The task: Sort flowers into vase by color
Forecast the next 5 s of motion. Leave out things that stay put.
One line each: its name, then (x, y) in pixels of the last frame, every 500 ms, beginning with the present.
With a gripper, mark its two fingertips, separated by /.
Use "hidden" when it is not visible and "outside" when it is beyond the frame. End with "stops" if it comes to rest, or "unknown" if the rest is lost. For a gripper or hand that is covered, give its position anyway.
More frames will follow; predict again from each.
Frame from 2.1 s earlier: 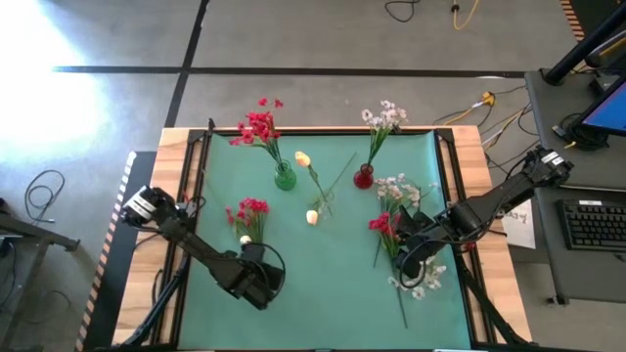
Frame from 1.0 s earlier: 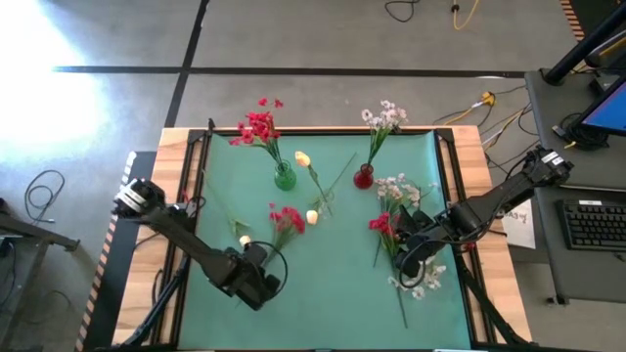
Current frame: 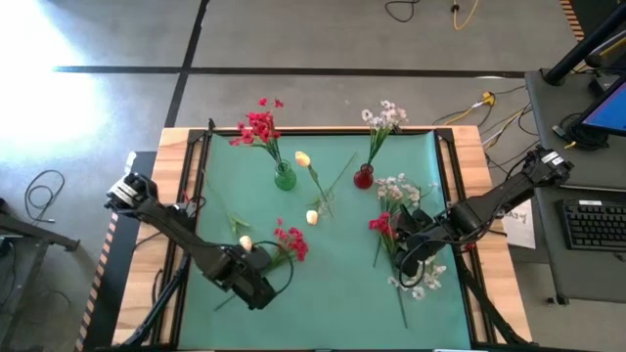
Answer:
red flower bunch: (277, 255) (278, 256) (279, 256) (293, 259) (315, 264) (306, 219) (274, 154) (264, 129) (267, 126) (271, 126) (273, 127)
robot's left gripper: (259, 273)/(265, 282) (260, 263)/(267, 273) (265, 268)/(267, 271) (271, 270)/(271, 270) (310, 278)/(310, 278) (306, 220)/(306, 220) (285, 152)/(285, 152) (275, 139)/(275, 139) (277, 136)/(277, 136) (282, 137)/(282, 137) (285, 140)/(285, 140)
robot's right gripper: (391, 255)/(397, 242) (390, 255)/(396, 243) (389, 256)/(395, 243) (388, 254)/(393, 240) (374, 260)/(376, 245) (372, 259)/(374, 244) (370, 258)/(372, 243) (369, 256)/(372, 241) (365, 248)/(369, 233) stops

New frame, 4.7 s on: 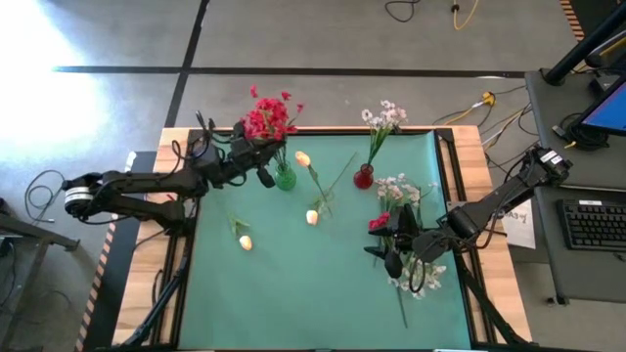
red flower bunch: (273, 127) (274, 126) (274, 124) (277, 134) (281, 145) (284, 148) stops
robot's left gripper: (283, 139)/(283, 139) (284, 139)/(284, 139) (282, 136)/(283, 139) (281, 138)/(287, 146) (278, 139)/(286, 151) (276, 143)/(283, 155) (272, 151)/(278, 162) (262, 167)/(267, 179) (264, 201)/(265, 213) (264, 221)/(264, 234) (272, 225)/(273, 237)
robot's right gripper: (365, 248)/(369, 233) (365, 248)/(369, 234) (365, 248)/(369, 234) (365, 248)/(369, 234) (365, 248)/(369, 234) (365, 247)/(369, 234) (364, 246)/(369, 233) (373, 248)/(381, 240) (382, 262)/(392, 255) (387, 268)/(397, 260) (388, 253)/(399, 245)

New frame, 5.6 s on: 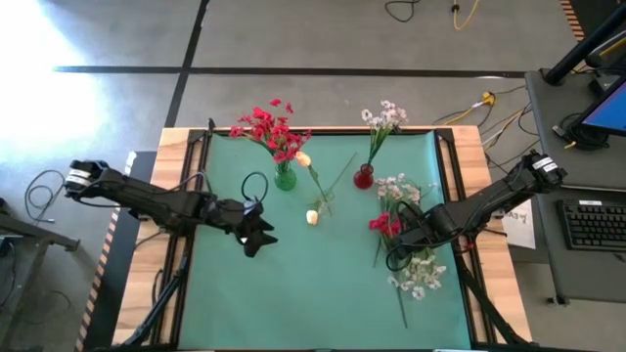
white flower bunch: (419, 257) (419, 257) (419, 257) (419, 257) (422, 256) (429, 251) (433, 245) (426, 260) (420, 278) (417, 289) (414, 291)
robot's left gripper: (274, 230)/(277, 241) (272, 230)/(275, 242) (272, 229)/(275, 241) (272, 229)/(275, 241) (278, 228)/(279, 241) (284, 227)/(284, 241) (290, 223)/(287, 238) (299, 228)/(294, 245) (321, 244)/(316, 263) (348, 257)/(343, 274) (354, 257)/(350, 271)
robot's right gripper: (406, 242)/(419, 235) (402, 219)/(415, 213) (412, 225)/(422, 220) (415, 227)/(425, 222) (420, 228)/(427, 226) (416, 224)/(417, 224) (421, 213)/(422, 213) (404, 222)/(404, 222) (395, 264)/(395, 264) (384, 273)/(384, 273) (381, 275)/(381, 274)

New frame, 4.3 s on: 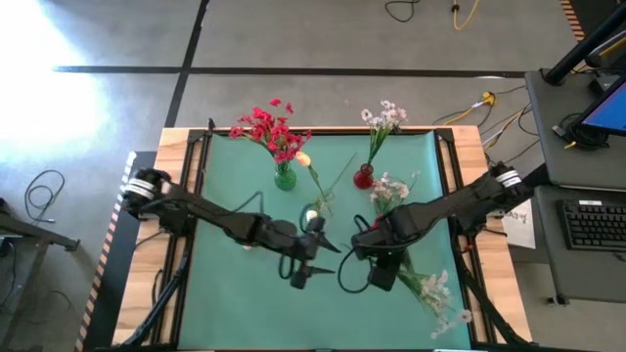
white flower bunch: (419, 287) (415, 290) (413, 290) (414, 289) (404, 258) (387, 223) (378, 205) (373, 201) (355, 188) (358, 197) (379, 217)
robot's left gripper: (340, 253)/(335, 271) (355, 259)/(350, 276) (353, 254)/(352, 261) (348, 269)/(348, 269) (344, 257)/(344, 257) (318, 223)/(318, 223) (304, 211)/(304, 211) (301, 208)/(301, 208) (263, 195)/(263, 195) (259, 200)/(259, 200) (294, 217)/(294, 217)
robot's right gripper: (389, 271)/(389, 271) (381, 274)/(381, 274) (381, 275)/(381, 274) (373, 264)/(375, 258) (372, 267)/(373, 252) (384, 292)/(381, 272) (378, 300)/(376, 281) (392, 274)/(390, 253) (403, 245)/(405, 225) (379, 249)/(386, 233) (347, 243)/(356, 224)

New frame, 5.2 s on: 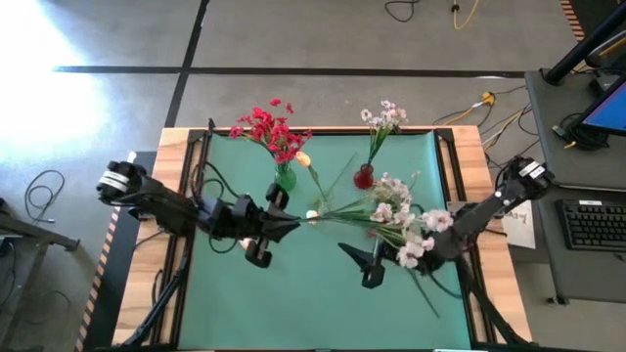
white flower bunch: (388, 224) (393, 226) (398, 228) (397, 225) (393, 206) (401, 157) (396, 129) (393, 123) (387, 125) (381, 129) (375, 133)
robot's left gripper: (300, 221)/(300, 221) (318, 231)/(318, 231) (325, 235)/(325, 235) (327, 233)/(325, 240) (331, 233)/(327, 252) (323, 233)/(319, 253) (313, 228)/(312, 248) (295, 224)/(294, 243) stops
robot's right gripper: (340, 242)/(347, 217) (334, 239)/(337, 210) (336, 234)/(338, 213) (335, 228)/(336, 222) (341, 215)/(342, 212) (374, 164)/(375, 163) (371, 140)/(373, 139) (375, 134)/(377, 133) (367, 138)/(369, 138) stops

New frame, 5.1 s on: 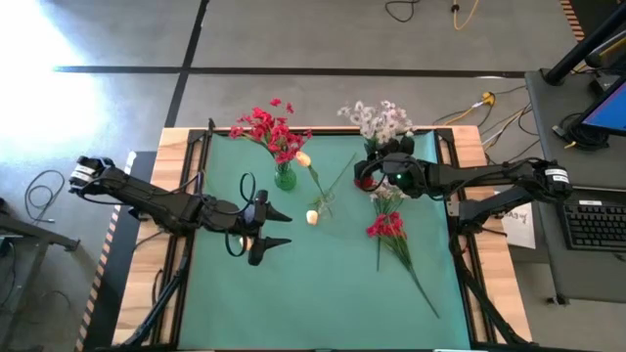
white flower bunch: (374, 134) (364, 131) (348, 131) (345, 131) stops
pale yellow tulip: (233, 220) (233, 220) (233, 220) (233, 220) (233, 220) (234, 222) (248, 230) (252, 232) (252, 233) (255, 234) (266, 236)
robot's left gripper: (292, 222)/(291, 241) (283, 222)/(283, 240) (253, 222)/(254, 239) (249, 223)/(249, 240) (235, 223)/(234, 239) (234, 225)/(233, 237) (263, 234)/(260, 246) (251, 224)/(245, 235) (254, 227)/(249, 236) (253, 231)/(252, 233) (268, 236)/(268, 236)
robot's right gripper: (365, 143)/(370, 141) (363, 156)/(375, 149) (366, 168)/(379, 159) (365, 175)/(377, 164) (364, 177)/(376, 167) (363, 180)/(375, 169) (362, 182)/(374, 171) stops

